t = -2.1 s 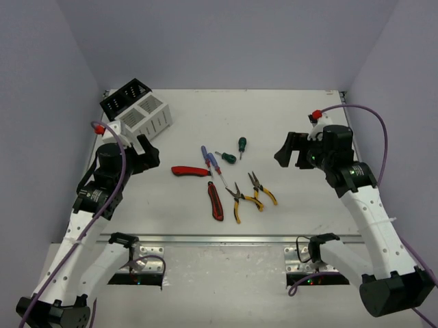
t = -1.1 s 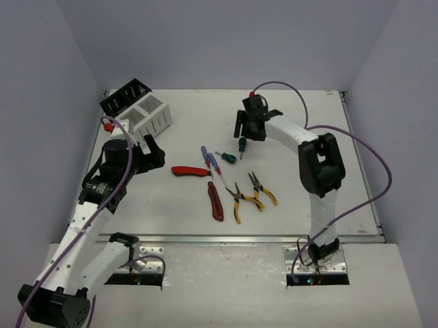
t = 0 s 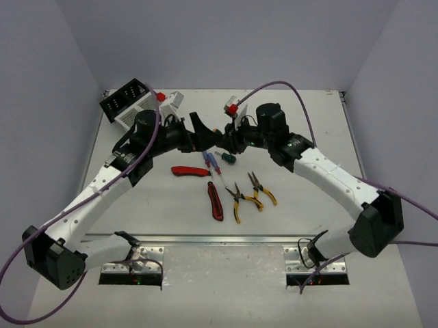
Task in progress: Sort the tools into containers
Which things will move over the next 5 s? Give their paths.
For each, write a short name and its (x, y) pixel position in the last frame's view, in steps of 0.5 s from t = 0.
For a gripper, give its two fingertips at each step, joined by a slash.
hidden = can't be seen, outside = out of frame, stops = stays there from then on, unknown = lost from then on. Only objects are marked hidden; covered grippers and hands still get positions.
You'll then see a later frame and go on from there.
stubby green screwdriver: (227, 158) (227, 158) (227, 158) (227, 158) (227, 158) (227, 158) (227, 158) (228, 158) (232, 157) (228, 138) (226, 140)
robot's left gripper: (202, 136)/(219, 136) (209, 136)/(220, 135) (213, 138)/(217, 138) (198, 115)/(204, 113) (121, 71)/(126, 67) (120, 73)/(125, 70) (117, 80)/(136, 68) (125, 98)/(148, 87) (155, 126)/(176, 120) (206, 137)/(220, 137) (222, 133)/(229, 134)
robot's right gripper: (218, 142)/(220, 139) (214, 152)/(216, 148) (214, 148)/(216, 144) (213, 151)/(226, 132) (225, 158)/(244, 146) (226, 178)/(243, 167) (221, 162)/(238, 151) (226, 159)/(233, 152) (232, 160)/(236, 157) (232, 141)/(237, 138) (227, 148)/(231, 143)

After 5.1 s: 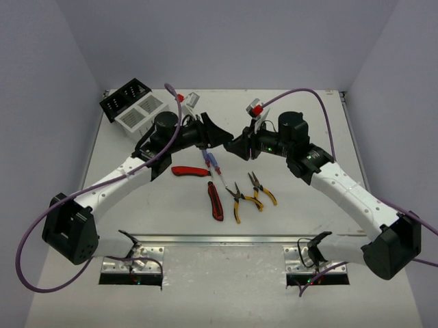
stubby green screwdriver: (225, 142) (195, 111) hidden hidden hidden hidden hidden hidden hidden hidden hidden
blue and red screwdriver: (217, 168) (217, 168) (217, 168) (217, 168) (217, 168) (217, 168) (218, 167) (224, 162) (228, 158) (225, 157) (206, 134)
robot's left gripper: (227, 135)/(232, 136) (225, 124)/(228, 124) (147, 70)/(151, 67) (122, 78)/(125, 75) (126, 87)/(143, 74) (132, 97)/(153, 83) (148, 138)/(169, 129) (156, 143)/(176, 136) (202, 145)/(215, 146) (214, 141)/(219, 143) (217, 133)/(219, 133)
robot's right gripper: (228, 147)/(231, 143) (224, 150)/(239, 135) (246, 160)/(267, 150) (245, 173)/(265, 163) (237, 172)/(255, 163) (223, 161)/(231, 158) (216, 167)/(221, 165) (221, 164)/(222, 163) (225, 147)/(226, 146) (221, 158)/(222, 157) (216, 156)/(230, 142)

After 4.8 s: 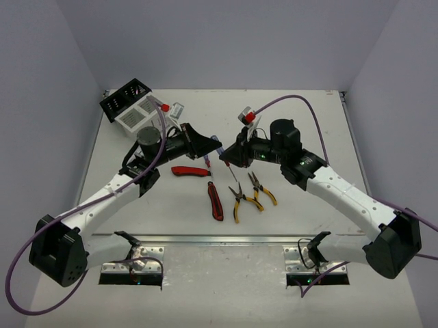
blue and red screwdriver: (224, 155) (179, 103) hidden hidden hidden (107, 99) (109, 105) (109, 105) (109, 105) (109, 105) hidden
blue and red screwdriver: (207, 160) (207, 160) (207, 160) (207, 160) (207, 160) (207, 160) (213, 157) (222, 152) (221, 153) (218, 146) (155, 100)
robot's left gripper: (220, 142)/(220, 142) (154, 85)/(157, 83) (93, 82)/(95, 79) (99, 80)/(102, 78) (95, 92)/(113, 78) (113, 112)/(132, 96) (159, 141)/(177, 131) (202, 143)/(211, 140) (219, 143)/(221, 143) (218, 133)/(219, 133) (131, 86)/(133, 84)
robot's right gripper: (219, 156)/(220, 155) (241, 145)/(262, 141) (238, 165)/(257, 160) (231, 171)/(247, 166) (208, 155)/(227, 152) (204, 160)/(211, 158) (217, 160)/(218, 159) (221, 151)/(221, 151) (218, 152)/(219, 152) (213, 155)/(226, 144) (226, 166)/(244, 154)

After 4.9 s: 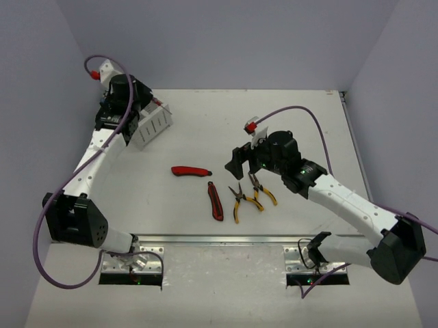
blue and red screwdriver: (155, 100) hidden (111, 106) stops
black and red utility knife: (216, 202) (216, 202) (216, 202) (216, 202) (216, 202) (215, 200) (214, 187) (216, 181) (220, 179) (177, 114) (151, 98)
robot's left gripper: (145, 91)/(147, 90) (90, 89)/(91, 87) (100, 94)/(102, 92) (91, 98)/(106, 78) (116, 144)/(135, 128) (121, 153)/(140, 139) (152, 153)/(166, 145) (193, 158)/(203, 157) (217, 160)/(217, 160) (169, 99)/(171, 98) (137, 78)/(138, 77)
robot's right gripper: (225, 166)/(243, 153) (229, 183)/(244, 169) (226, 189)/(240, 176) (220, 182)/(236, 172) (210, 195)/(226, 188) (212, 195)/(213, 194) (213, 188)/(216, 185) (208, 176)/(212, 172) (208, 177)/(214, 169) (237, 162)/(261, 152) (245, 169)/(270, 161)

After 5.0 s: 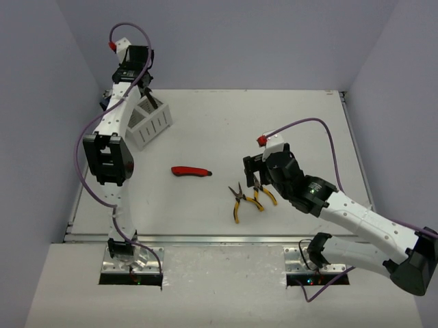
black and red utility knife: (150, 98) (147, 105) (151, 109) (151, 109) (151, 109) (151, 109) (151, 109) hidden (151, 109) stops
red utility knife: (191, 171) (191, 171) (191, 171) (191, 170) (197, 171) (211, 152) (208, 157) (201, 141) (160, 103) (155, 104) (155, 104)
robot's left gripper: (137, 79)/(139, 78) (133, 89)/(148, 81) (117, 107)/(140, 94) (130, 132)/(152, 123) (142, 141)/(162, 133) (170, 151)/(185, 142) (196, 141)/(203, 138) (202, 132)/(204, 131) (141, 79)/(144, 77) (136, 81)/(138, 79) (134, 75)/(136, 74)
robot's right gripper: (245, 169)/(270, 161) (224, 179)/(245, 167) (194, 179)/(205, 164) (193, 173)/(196, 167) (199, 176)/(202, 171) (210, 155)/(215, 153) (207, 163)/(211, 160) (200, 165)/(216, 153) (222, 166)/(242, 155) (221, 191)/(237, 180) (219, 193)/(235, 182)

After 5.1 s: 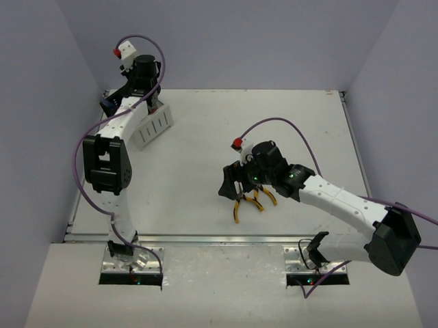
robot's left gripper: (132, 75)/(135, 73) (136, 96)/(146, 89) (142, 92)/(151, 86) (138, 94)/(151, 85) (139, 92)/(147, 85) (140, 100)/(150, 92) (134, 94)/(138, 91) (137, 88)/(138, 87) (137, 78)/(139, 78) (148, 83)/(150, 82) (151, 94)/(152, 93)
robot's right gripper: (219, 192)/(235, 181) (218, 192)/(233, 181) (218, 195)/(234, 184) (220, 198)/(235, 186) (218, 201)/(233, 190) stops

